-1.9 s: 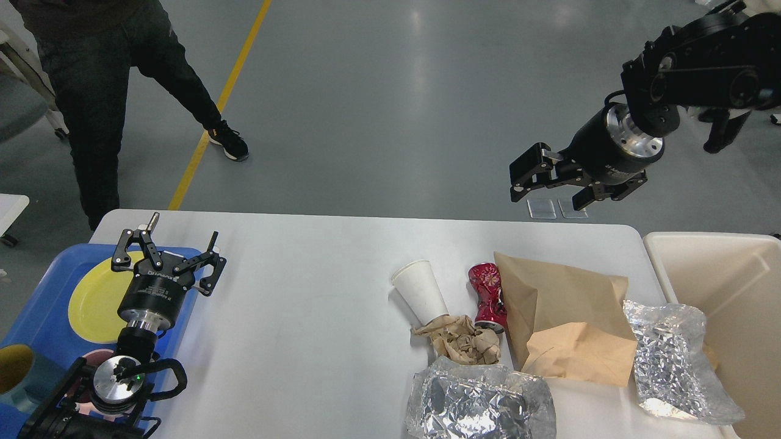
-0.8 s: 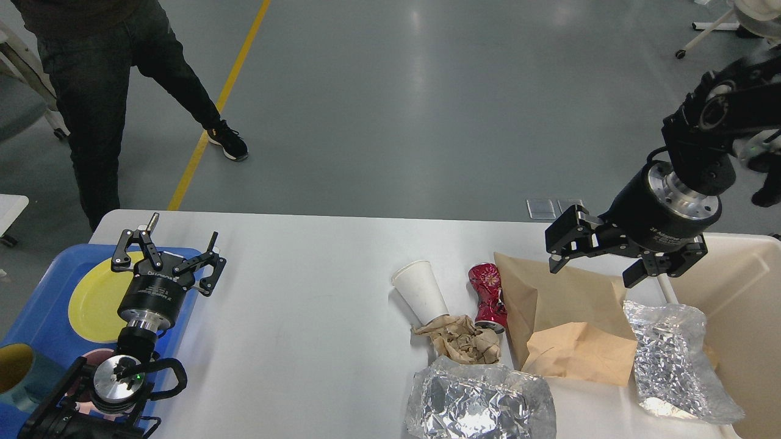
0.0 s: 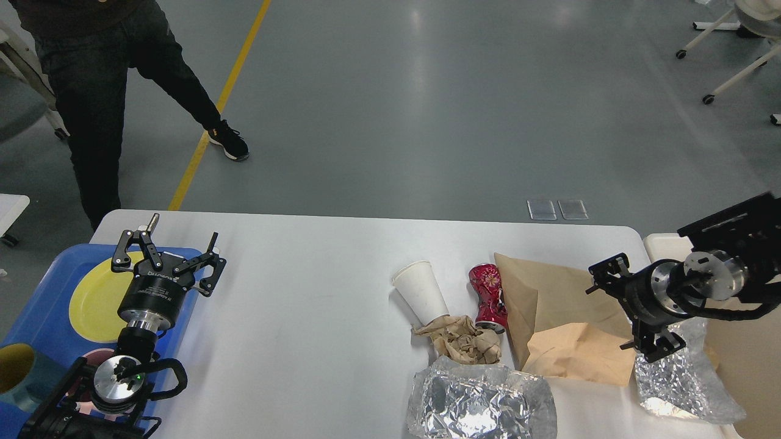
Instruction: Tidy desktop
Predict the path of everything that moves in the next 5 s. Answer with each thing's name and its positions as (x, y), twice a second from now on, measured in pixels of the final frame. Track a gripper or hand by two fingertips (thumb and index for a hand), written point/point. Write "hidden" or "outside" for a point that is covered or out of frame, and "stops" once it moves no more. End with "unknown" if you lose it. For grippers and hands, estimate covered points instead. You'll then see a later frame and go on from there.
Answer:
brown paper bag: (566, 320) (562, 318) (558, 316) (561, 301) (570, 275) (578, 248) (646, 228) (733, 243) (771, 311) (752, 365) (752, 356)
hand on the right: outside outside (49, 24)/(61, 40) (59, 14)/(74, 28) (74, 8)/(89, 17) (87, 1)/(102, 7) outside outside (111, 0)/(118, 4) outside (117, 35)/(126, 51)
robot's right gripper: (589, 291)/(621, 341) (557, 326)/(583, 371) (554, 354)/(554, 354) (555, 354)/(555, 354) (567, 328)/(567, 328) (614, 270)/(614, 270) (665, 253)/(665, 253) outside outside outside (759, 372)/outside

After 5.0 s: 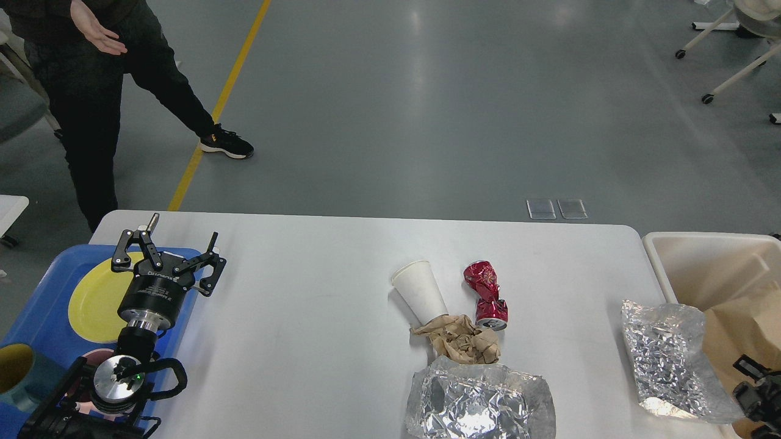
brown paper bag: (752, 356) (742, 384) (740, 393) stops
crumpled foil tray: (481, 405) (481, 405) (481, 405) (481, 405) (481, 405) (481, 405) (493, 407) (520, 407) (521, 408) (576, 317) (673, 265)
hand on the right: (117, 35)/(126, 51) outside (85, 0)/(96, 2) (31, 35)/(49, 51) (5, 54)/(29, 77) outside outside outside outside (2, 34)/(2, 61) outside
robot's right gripper: (759, 372)/outside (746, 330)/outside (647, 248)/(714, 261) (594, 288)/(670, 287) (554, 368)/(615, 376) (523, 415)/(573, 428) (560, 433)/(560, 433) (572, 433)/(572, 433) outside (660, 323)/(660, 323) (717, 277)/(717, 277)

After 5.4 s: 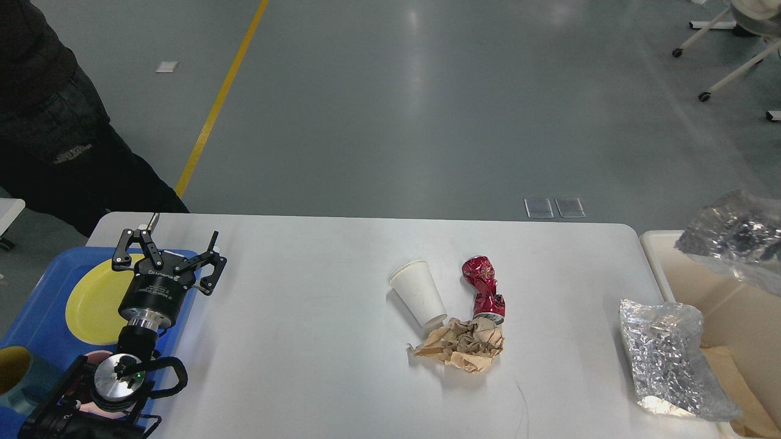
crumpled foil tray: (757, 241) (780, 302) (747, 355) (733, 376) (731, 387) (730, 394) stops
hand on the right: outside outside outside outside outside (177, 44)/(191, 51) (164, 37)/(174, 44) (144, 40)/(153, 47) (142, 40)/(155, 46) (125, 49)/(140, 55) (110, 57)/(124, 63)
robot's right gripper: outside outside outside (770, 378)/outside outside (736, 263)/outside (641, 251)/(721, 247) (582, 267)/(654, 269) (628, 293)/(691, 302) (619, 352)/(673, 361) (630, 366)/(630, 366)

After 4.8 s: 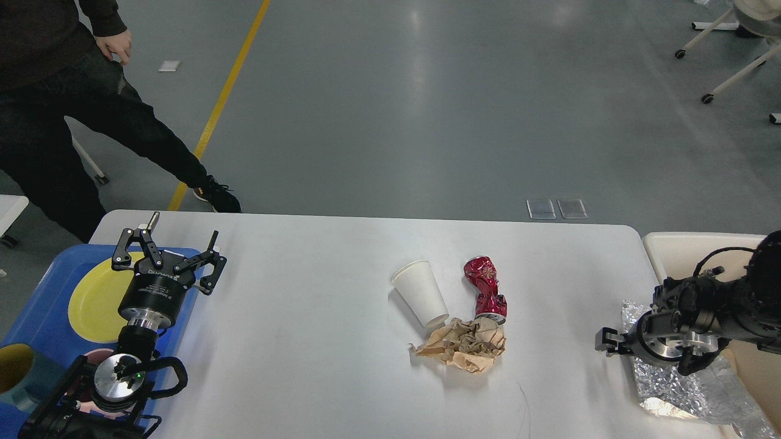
crinkled foil sheet: (675, 363) (659, 363) (638, 362) (611, 358) (679, 296) (730, 259) (759, 312) (780, 363) (767, 354) (736, 359) (720, 350)
hand on the left: outside outside (17, 8)/(59, 23) (29, 9)/(68, 28) outside (44, 21)/(76, 37) outside outside outside outside (12, 5)/(20, 24)
hand on the right: (110, 57)/(124, 63) outside outside outside outside (123, 0)/(130, 5) (117, 1)/(126, 6) (113, 3)/(122, 6) (90, 8)/(101, 15) outside (72, 2)/(82, 10)
robot's right gripper: (616, 355)/(656, 363) (625, 368)/(625, 368) (583, 358)/(583, 358) (565, 358)/(565, 358) (650, 274)/(650, 274) (677, 231)/(677, 231) outside (764, 337)/(764, 337) (727, 359)/(727, 359) (707, 342)/(755, 377) (713, 311)/(766, 343)

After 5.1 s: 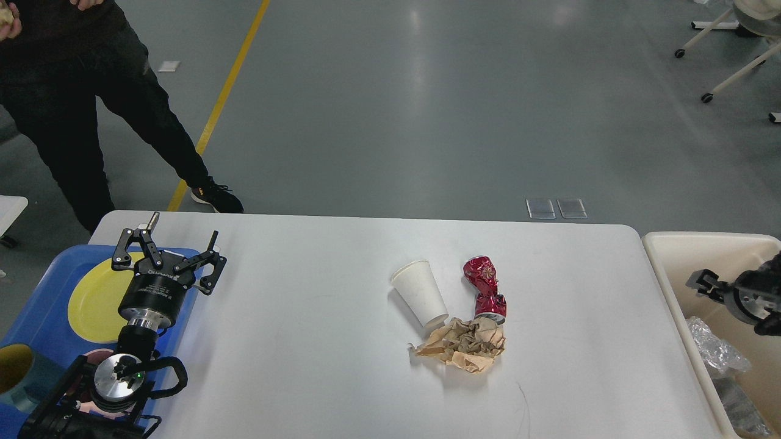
crumpled brown paper: (461, 345) (461, 345) (461, 345) (461, 345) (461, 345) (461, 345) (461, 346) (464, 350) (498, 340) (577, 296) (687, 286)
hand on the left: (12, 5)/(20, 24) outside outside outside outside outside (12, 72)/(9, 88) outside outside outside outside
hand on the right: (72, 2)/(82, 10) (66, 1)/(75, 7) (60, 0)/(68, 5) outside outside outside (94, 19)/(106, 33) (142, 54)/(152, 61) (119, 93)/(127, 100) (160, 83)/(171, 91) outside
robot's right gripper: (704, 295)/(759, 323) (605, 239)/(672, 241) (557, 255)/(635, 251) (537, 256)/(612, 259) (484, 298)/(534, 319) (470, 325)/(513, 347) (474, 336)/(486, 342) (480, 347)/(480, 347) (509, 340)/(509, 340) (612, 283)/(612, 283) (726, 268)/(726, 268)

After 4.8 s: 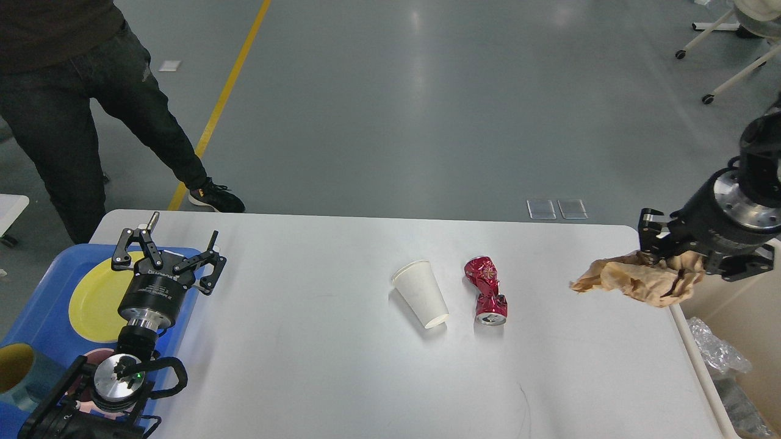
crumpled brown paper: (641, 278) (780, 304) (765, 373) (742, 395) (743, 404) (743, 407) (743, 407) (743, 407) (743, 407) hidden hidden
robot's right gripper: (659, 269)/(659, 269) outside outside (745, 367)/outside (752, 352)/outside (682, 260)/(744, 281) (598, 241)/(672, 250) (526, 241)/(598, 241) (491, 259)/(543, 259) (476, 286)/(521, 283) (481, 281)/(523, 281)

